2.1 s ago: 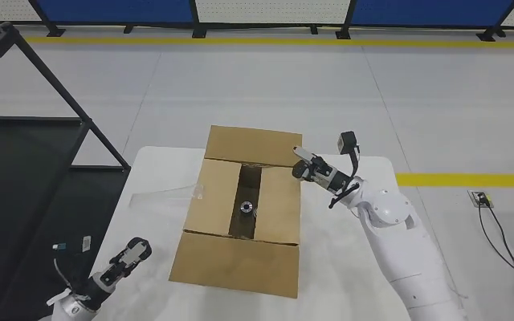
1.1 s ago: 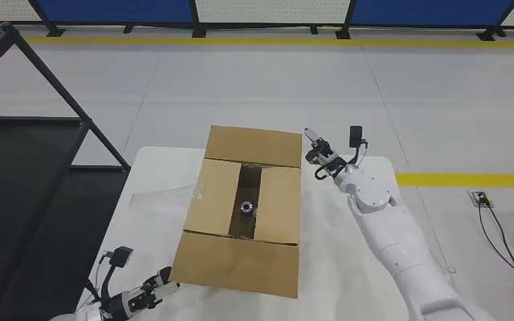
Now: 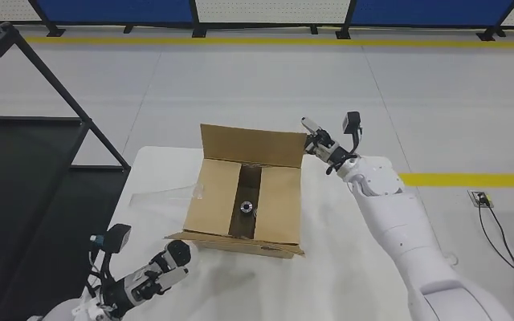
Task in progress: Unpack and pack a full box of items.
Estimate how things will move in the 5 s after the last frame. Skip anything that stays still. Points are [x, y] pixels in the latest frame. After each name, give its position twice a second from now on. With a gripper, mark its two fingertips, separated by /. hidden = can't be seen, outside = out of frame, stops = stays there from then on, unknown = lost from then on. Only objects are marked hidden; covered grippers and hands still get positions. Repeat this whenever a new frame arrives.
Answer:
brown cardboard box: [244, 197] [244, 202] [244, 207] stops
robot's left gripper: [186, 245]/[184, 274] [194, 220]/[211, 244] [209, 208]/[234, 227] [215, 201]/[243, 213] [218, 197]/[248, 207] [215, 192]/[242, 201] [153, 198]/[151, 201] [142, 207]/[134, 210] [152, 216]/[144, 202] [166, 213]/[159, 188] [179, 199]/[172, 173]
robot's right gripper: [304, 118]/[300, 141] [305, 128]/[301, 145] [300, 151]/[303, 163] [287, 155]/[290, 177] [282, 159]/[284, 189] [280, 169]/[284, 196] [283, 177]/[285, 198] stops

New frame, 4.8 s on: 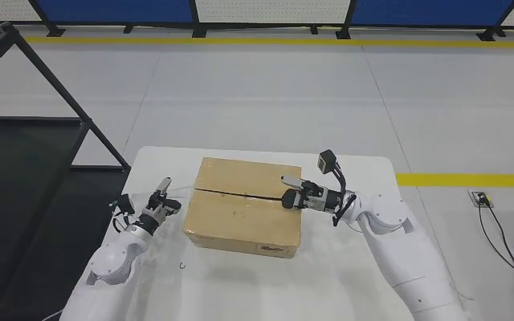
clear packing tape strip: [163, 196] [158, 191] [146, 182] [134, 173] [126, 170] [124, 172] [124, 174] [138, 183] [147, 184] [155, 184] [163, 189]
robot's left gripper: [175, 203]/[167, 177] [176, 192]/[166, 168] [163, 182]/[147, 159] [155, 170]/[133, 150] [153, 164]/[130, 146] [146, 168]/[126, 150] [126, 167]/[92, 148] [143, 182]/[115, 158] [158, 187]/[137, 160] [166, 188]/[153, 158] [168, 205]/[158, 176]

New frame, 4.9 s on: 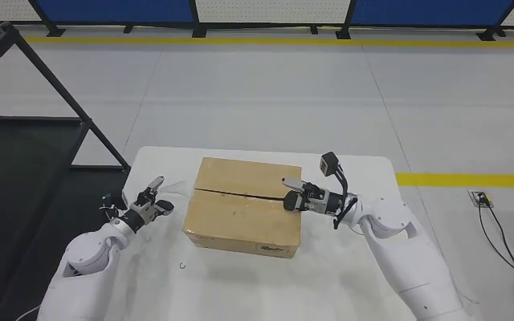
clear packing tape strip: [163, 190] [162, 185] [161, 180] [160, 175] [165, 179] [166, 181] [153, 175] [139, 171] [133, 169] [138, 166] [169, 160]
robot's left gripper: [169, 205]/[160, 176] [171, 193]/[160, 163] [165, 177]/[144, 149] [173, 178]/[155, 147] [178, 192]/[167, 163] [186, 176]/[163, 149] [169, 165]/[134, 146] [153, 160]/[113, 143] [146, 157]/[107, 142] [156, 154]/[125, 142] [186, 154]/[178, 140]
robot's right gripper: [284, 178]/[286, 200] [283, 179]/[285, 200] [286, 181]/[287, 202] [289, 182]/[289, 203] [288, 182]/[288, 203] [288, 184]/[289, 204] [289, 186]/[289, 206] [289, 186]/[289, 206] [289, 184]/[289, 205] [292, 181]/[291, 202] [298, 174]/[295, 198]

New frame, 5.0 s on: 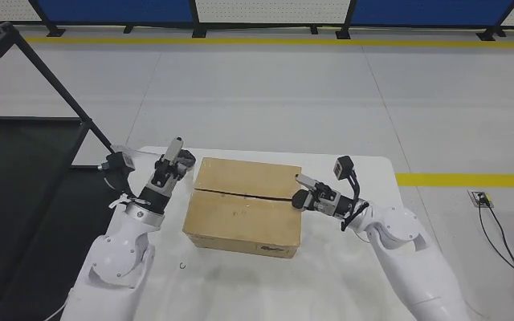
clear packing tape strip: [169, 160] [202, 161] [221, 163] [232, 175] [243, 188] [245, 191] stops
robot's left gripper: [186, 154]/[178, 140] [219, 158]/[228, 149] [237, 160]/[254, 153] [247, 164]/[269, 159] [263, 169]/[289, 166] [275, 171]/[304, 169] [275, 162]/[301, 159] [180, 149]/[178, 139] [146, 179]/[136, 170] [153, 181]/[146, 171] [151, 183]/[145, 172]
robot's right gripper: [298, 174]/[295, 198] [302, 175]/[298, 198] [311, 171]/[304, 195] [325, 168]/[313, 192] [337, 169]/[322, 193] [353, 172]/[334, 195] [357, 175]/[335, 196] [316, 167]/[306, 188] [281, 167]/[284, 190] [285, 175]/[288, 196] [278, 175]/[283, 197]

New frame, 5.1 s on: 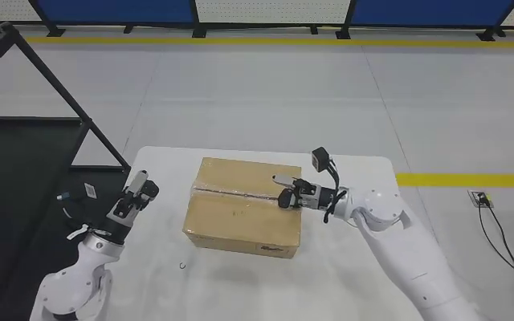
robot's left gripper: [150, 183]/[143, 173] [134, 193]/[122, 181] [121, 204]/[104, 192] [119, 209]/[100, 197] [115, 210]/[95, 198] [114, 210]/[94, 199] [117, 212]/[98, 200] [127, 211]/[110, 200] [134, 212]/[120, 201] [140, 210]/[128, 199] [143, 206]/[133, 195]
robot's right gripper: [274, 176]/[281, 198] [249, 177]/[263, 198] [225, 175]/[243, 196] [213, 165]/[229, 190] [199, 161]/[215, 189] [182, 168]/[204, 193] [183, 166]/[203, 192] [200, 168]/[218, 190] [225, 176]/[243, 193] [256, 175]/[274, 193] [272, 176]/[287, 195]

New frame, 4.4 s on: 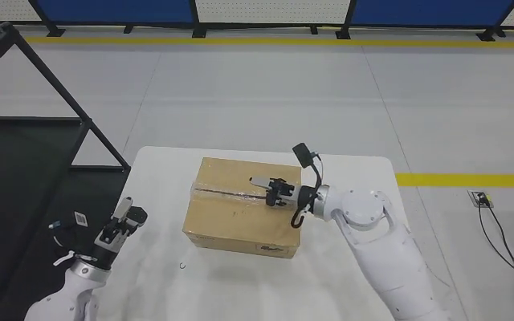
robot's left gripper: [139, 210]/[127, 199] [141, 207]/[130, 196] [148, 204]/[140, 193] [154, 203]/[148, 191] [161, 204]/[158, 191] [169, 208]/[169, 195] [178, 211]/[179, 199] [186, 215]/[188, 205] [183, 217]/[184, 208] [154, 216]/[147, 205] [136, 221]/[124, 209]
robot's right gripper: [251, 178]/[269, 195] [268, 176]/[284, 195] [289, 180]/[299, 200] [295, 185]/[302, 205] [297, 183]/[304, 203] [304, 166]/[300, 185] [276, 179]/[285, 198] [255, 182]/[267, 200] [235, 188]/[250, 203] [215, 187]/[233, 201] [194, 189]/[216, 202]

